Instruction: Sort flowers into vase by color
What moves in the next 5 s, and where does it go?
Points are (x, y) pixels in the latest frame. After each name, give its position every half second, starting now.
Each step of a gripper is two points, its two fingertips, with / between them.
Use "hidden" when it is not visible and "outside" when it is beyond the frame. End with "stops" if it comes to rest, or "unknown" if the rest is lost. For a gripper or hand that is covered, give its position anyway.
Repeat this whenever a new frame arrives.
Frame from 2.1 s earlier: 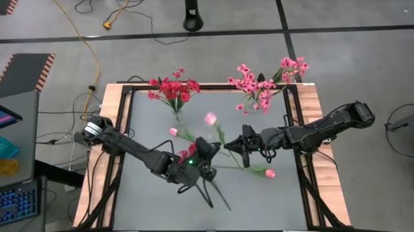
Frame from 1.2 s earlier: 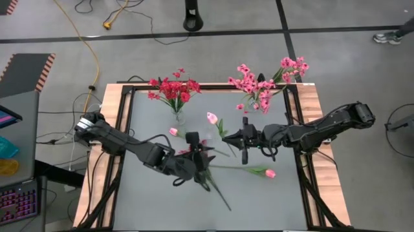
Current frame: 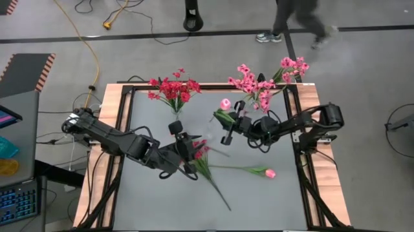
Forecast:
robot's left gripper: (201, 136)/(204, 143) (200, 136)/(203, 143) (199, 136)/(201, 143) (199, 139)/(202, 145) (195, 139)/(197, 145) (192, 144)/(194, 150) (192, 144)/(194, 150) (191, 148)/(193, 154) stops
robot's right gripper: (215, 113)/(215, 113) (211, 113)/(212, 112) (209, 116)/(210, 115) (209, 116)/(213, 108) (212, 119)/(217, 111) (218, 124)/(223, 115) (226, 129)/(230, 118) (232, 147)/(233, 135) (229, 166)/(230, 156) (219, 179)/(221, 170) (208, 184)/(212, 175)

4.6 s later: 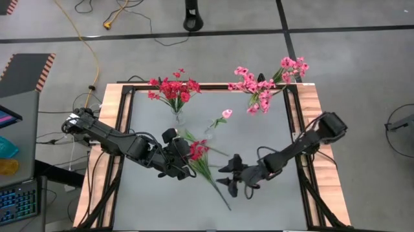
pink tulip: (195, 141) (195, 141) (195, 141) (195, 141) (195, 142) (190, 148) stops
red flower bunch: (202, 168) (202, 168) (202, 166) (202, 164) (199, 166) (194, 159) (190, 155) (186, 150) (183, 148) stops
robot's left gripper: (191, 148)/(193, 154) (191, 148)/(193, 154) (191, 148)/(193, 154) (191, 149)/(193, 155) (184, 161)/(186, 168) (171, 175)/(173, 182) (178, 173)/(180, 179) (188, 163)/(191, 169) (200, 162)/(202, 170) (207, 161)/(208, 169) (209, 161)/(209, 162)
robot's right gripper: (217, 180)/(219, 171) (208, 184)/(211, 174) (209, 176)/(214, 168) (211, 175)/(213, 172) (210, 176)/(211, 175) (207, 166)/(208, 165) (204, 160)/(204, 159) (199, 158)/(199, 157) (197, 156)/(198, 155) (197, 161)/(197, 159) (197, 161)/(197, 159)

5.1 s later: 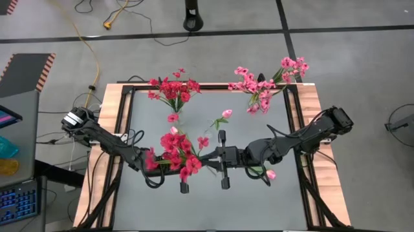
red flower bunch: (182, 151) (181, 148) (179, 145) (171, 114) (173, 102) (172, 94) (173, 96) (175, 99) (176, 103) stops
robot's left gripper: (209, 161)/(209, 162) (209, 161)/(209, 161) (207, 156)/(207, 156) (186, 121)/(186, 121) (177, 104)/(177, 104) (175, 101)/(175, 101) (173, 104)/(173, 104) (175, 108)/(175, 108) (173, 106)/(178, 110) (166, 111)/(172, 116) (161, 123)/(166, 129)
robot's right gripper: (197, 161)/(197, 159) (197, 162)/(197, 155) (219, 152)/(220, 141) (228, 149)/(229, 139) (226, 151)/(227, 141) (226, 151)/(227, 141) (226, 151)/(227, 141) (226, 151)/(227, 141) (226, 151)/(227, 141) (226, 151)/(227, 141) (225, 158)/(226, 148)

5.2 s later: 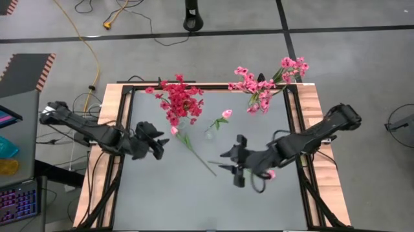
pink tulip: (190, 148) (190, 148) (190, 148) (190, 148) (190, 149) (188, 151) (187, 151) (181, 150) (177, 155) (176, 157) (175, 164)
robot's left gripper: (164, 132)/(169, 138) (168, 145)/(173, 151) (172, 147)/(177, 153) (173, 147)/(178, 153) (173, 147)/(178, 153) (173, 147)/(178, 153) (175, 155)/(179, 161) (174, 166)/(176, 173) (176, 165)/(180, 172) (185, 164)/(190, 171) (187, 166)/(193, 173)
robot's right gripper: (220, 165)/(221, 156) (202, 173)/(204, 165) (195, 162)/(198, 155) (195, 156)/(197, 151) (197, 158)/(198, 155) (198, 156)/(198, 156) (197, 156)/(197, 156) (194, 156)/(194, 155) (196, 159)/(196, 159) (194, 162)/(194, 162) (194, 169)/(194, 169)

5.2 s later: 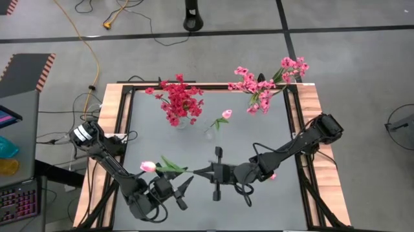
pink tulip: (174, 169) (174, 169) (175, 169) (176, 169) (180, 174) (188, 168) (197, 153) (202, 137) (202, 135) (203, 131) (205, 128)
robot's left gripper: (188, 168)/(193, 176) (185, 172)/(191, 180) (185, 169)/(190, 177) (189, 165)/(194, 172) (195, 168)/(195, 169) (201, 162)/(201, 162) (211, 145)/(212, 145) (210, 129)/(210, 129) (208, 126)/(208, 126) (208, 117)/(208, 117) (210, 115)/(211, 116)
robot's right gripper: (195, 171)/(195, 171) (195, 172)/(195, 172) (195, 172)/(195, 172) (195, 172)/(195, 172) (194, 171)/(194, 169) (201, 175)/(201, 166) (231, 173)/(230, 164) (234, 173)/(233, 164) (230, 175)/(230, 166) stops

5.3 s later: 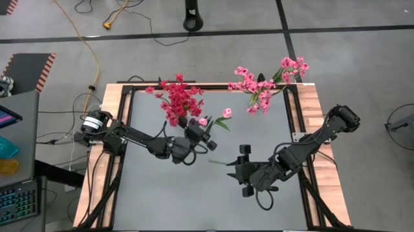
pink tulip: (249, 169) (249, 169) (249, 169) (249, 169) (249, 169) (249, 169) (245, 170) (236, 170) (221, 172) (212, 178) (209, 179)
robot's left gripper: (208, 116)/(213, 120) (203, 131)/(209, 136) (203, 152)/(207, 158) (206, 157)/(210, 164) (208, 157)/(211, 164) (207, 157)/(210, 164) (207, 157)/(211, 164) (207, 168)/(210, 175) (208, 178)/(210, 185) stops
robot's right gripper: (228, 174)/(227, 165) (228, 174)/(228, 166) (244, 174)/(244, 166) (252, 174)/(253, 167) (252, 169)/(252, 163) (252, 169)/(251, 164) (252, 167)/(252, 167) (243, 167)/(243, 167) (224, 166)/(224, 166) (212, 173)/(211, 173) (209, 175)/(209, 175)

